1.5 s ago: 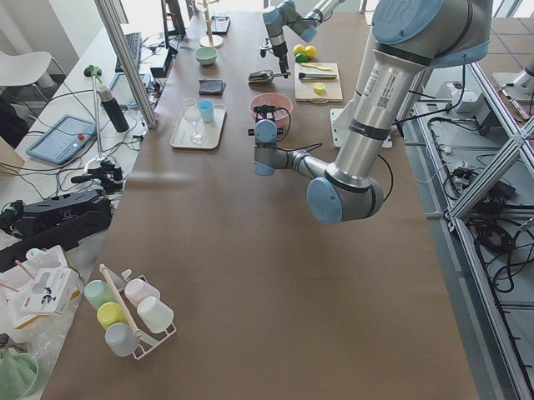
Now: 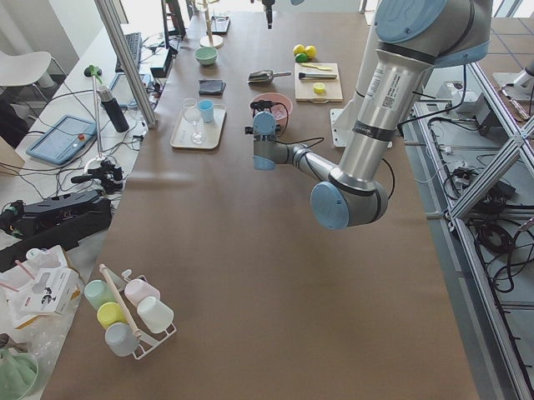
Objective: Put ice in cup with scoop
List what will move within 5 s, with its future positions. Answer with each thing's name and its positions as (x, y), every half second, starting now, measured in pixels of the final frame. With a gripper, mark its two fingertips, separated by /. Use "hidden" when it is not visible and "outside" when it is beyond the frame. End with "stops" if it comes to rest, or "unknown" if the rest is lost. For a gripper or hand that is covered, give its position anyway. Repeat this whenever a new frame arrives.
robot's left gripper: (252, 132)/(271, 131) (252, 127)/(272, 125) (248, 132)/(269, 129) (232, 152)/(254, 145) (224, 197)/(243, 180) (235, 242)/(244, 216) (240, 271)/(245, 243) (241, 284)/(245, 255) (245, 281)/(246, 251) stops
robot's right gripper: (271, 29)/(270, 21) (272, 16)/(269, 8) stops

